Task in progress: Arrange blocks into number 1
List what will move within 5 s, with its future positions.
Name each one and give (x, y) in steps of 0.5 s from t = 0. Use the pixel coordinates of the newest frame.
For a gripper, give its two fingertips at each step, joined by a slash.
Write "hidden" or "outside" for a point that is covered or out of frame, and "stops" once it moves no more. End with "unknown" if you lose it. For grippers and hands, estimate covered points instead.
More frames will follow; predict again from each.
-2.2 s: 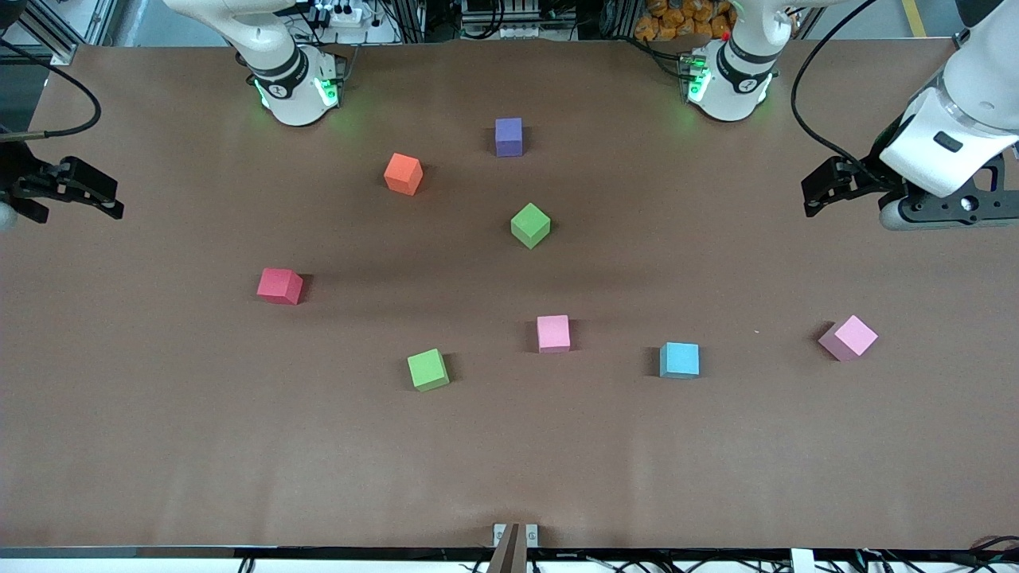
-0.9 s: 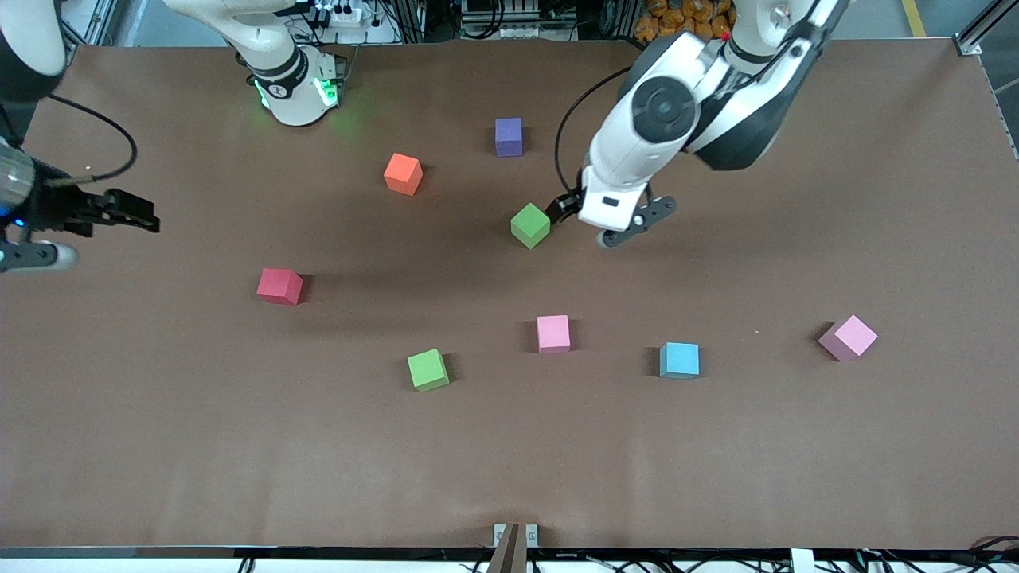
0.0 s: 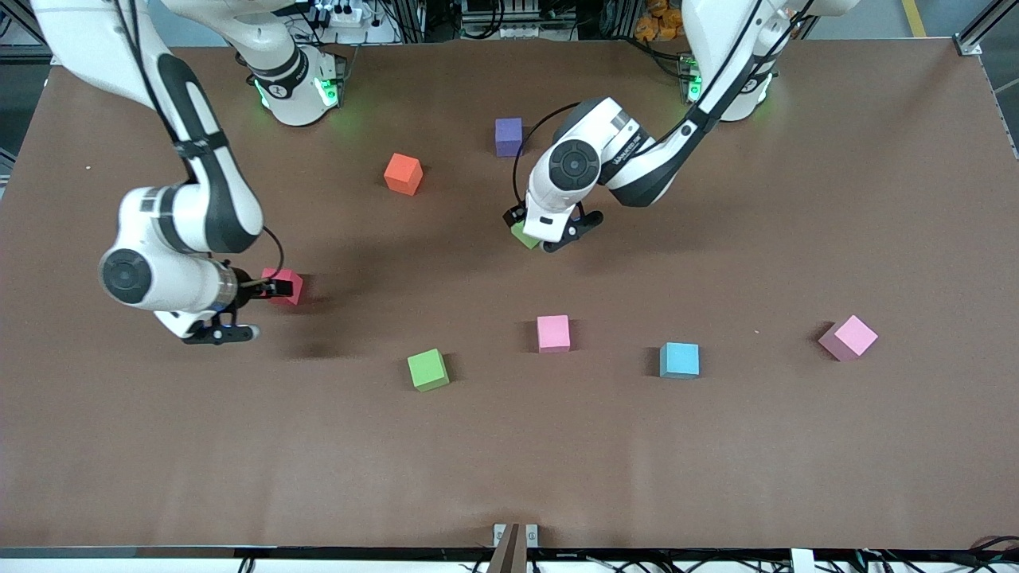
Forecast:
green cube: (530, 224) (530, 224) (530, 224) hidden hidden (514, 183) (513, 175) (512, 168) (511, 167) hidden hidden
red cube: (280, 286) (280, 286) (280, 286) (279, 286) (279, 286) (280, 286) (304, 287) (330, 287) (343, 284) (361, 281) (411, 261)
robot's left gripper: (516, 218)/(551, 197) (519, 222)/(552, 200) (516, 232)/(545, 207) (516, 225)/(536, 211) (498, 196)/(520, 187) (498, 181)/(519, 175) (499, 171)/(520, 165) (497, 159)/(518, 155) (496, 159)/(519, 155) (482, 165)/(520, 158) (526, 243)/(568, 231)
robot's right gripper: (246, 295)/(288, 292) (250, 295)/(291, 294) (252, 291)/(292, 290) (254, 290)/(294, 288) (253, 288)/(292, 286) (263, 287)/(289, 286) (294, 287)/(319, 285) (325, 285)/(351, 286) (331, 283)/(357, 284) (343, 281)/(368, 282) (399, 266)/(425, 266)

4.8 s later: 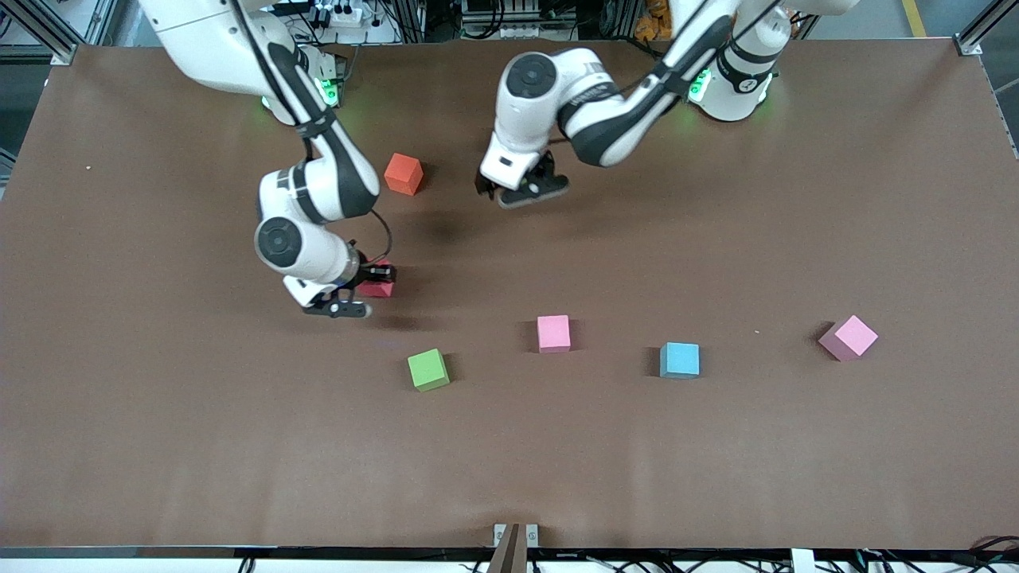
red cube: (374, 279) (455, 240) (496, 213) (510, 197) (511, 190) hidden (511, 189) (511, 189) (511, 189) (511, 189) hidden
light blue cube: (680, 360) (680, 360) (680, 360) (680, 360) (680, 360) (680, 360) (680, 360) (678, 358) (649, 328) hidden hidden
robot's left gripper: (492, 199)/(532, 188) (574, 286)/(618, 277) (658, 338)/(705, 333) (688, 348)/(733, 348) (662, 348)/(706, 352) (661, 351)/(705, 355) (661, 360)/(703, 363) (668, 363)/(695, 365) (653, 343)/(679, 343) (596, 294)/(621, 293) (524, 247)/(549, 245)
robot's right gripper: (365, 277)/(391, 278) (446, 241)/(472, 241) (484, 215)/(510, 217) (497, 198)/(522, 201) (496, 186)/(526, 190) (491, 203)/(530, 212) (415, 291)/(460, 293) (402, 350)/(446, 346) (405, 380)/(448, 374) (410, 373)/(441, 370) (412, 371)/(440, 369)

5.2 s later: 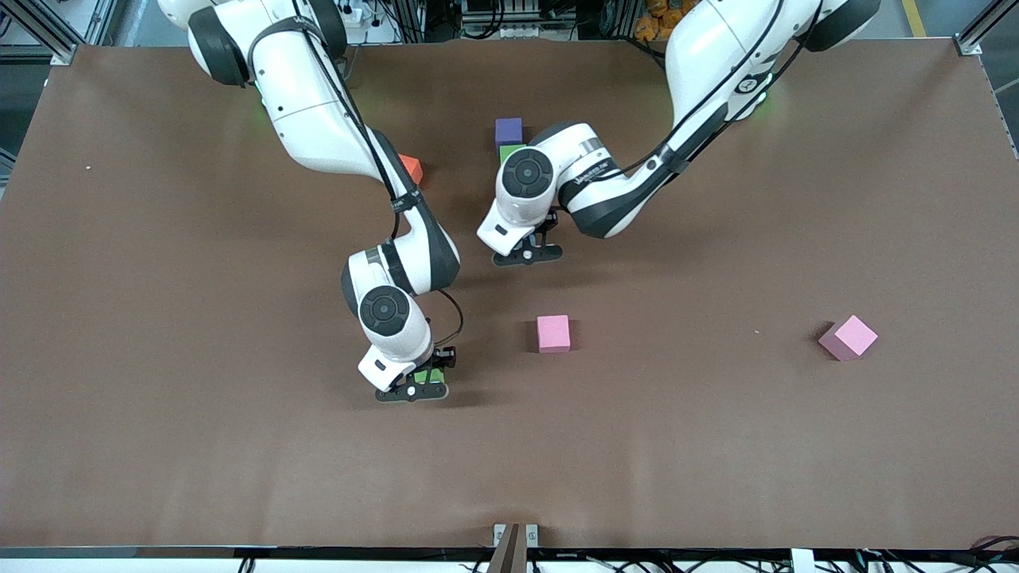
green cube: (427, 369) (427, 369) (427, 369) (427, 369) (427, 369) (427, 369) (427, 369) (439, 360) (462, 336) (478, 300) (494, 264)
robot's left gripper: (505, 235)/(529, 232) (498, 226)/(522, 224) (498, 222)/(522, 221) (494, 220)/(518, 219) (496, 221)/(520, 220) (494, 217)/(518, 216) (487, 218)/(526, 216) (501, 250)/(545, 245) (602, 306)/(650, 300) (658, 302)/(709, 297) (709, 290)/(766, 283)
robot's right gripper: (412, 371)/(440, 369) (412, 371)/(440, 369) (412, 371)/(440, 369) (412, 371)/(440, 369) (412, 371)/(440, 369) (412, 371)/(440, 369) (413, 371)/(440, 369) (414, 370)/(441, 369) (464, 325)/(491, 326) (490, 268)/(517, 268) (483, 248)/(510, 247)

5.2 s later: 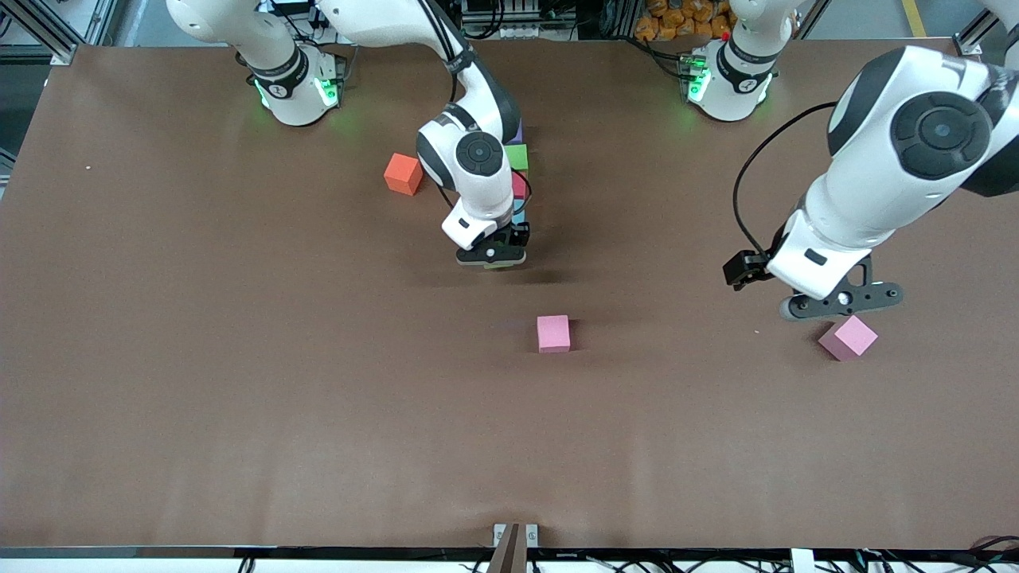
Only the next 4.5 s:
robot's left gripper: (737, 286)/(797, 276) (768, 271)/(832, 264) (799, 264)/(864, 259) (831, 252)/(899, 249) (838, 232)/(908, 229) (861, 211)/(931, 208) (878, 191)/(950, 188) (884, 187)/(957, 184) (870, 178)/(944, 177) (865, 173)/(939, 172)
robot's right gripper: (484, 252)/(510, 251) (488, 255)/(514, 254) (495, 246)/(521, 247) (485, 241)/(524, 242) (432, 283)/(474, 285) (299, 311)/(345, 313) (227, 310)/(277, 309) (153, 244)/(212, 243) (69, 208)/(139, 200) (45, 198)/(113, 190)

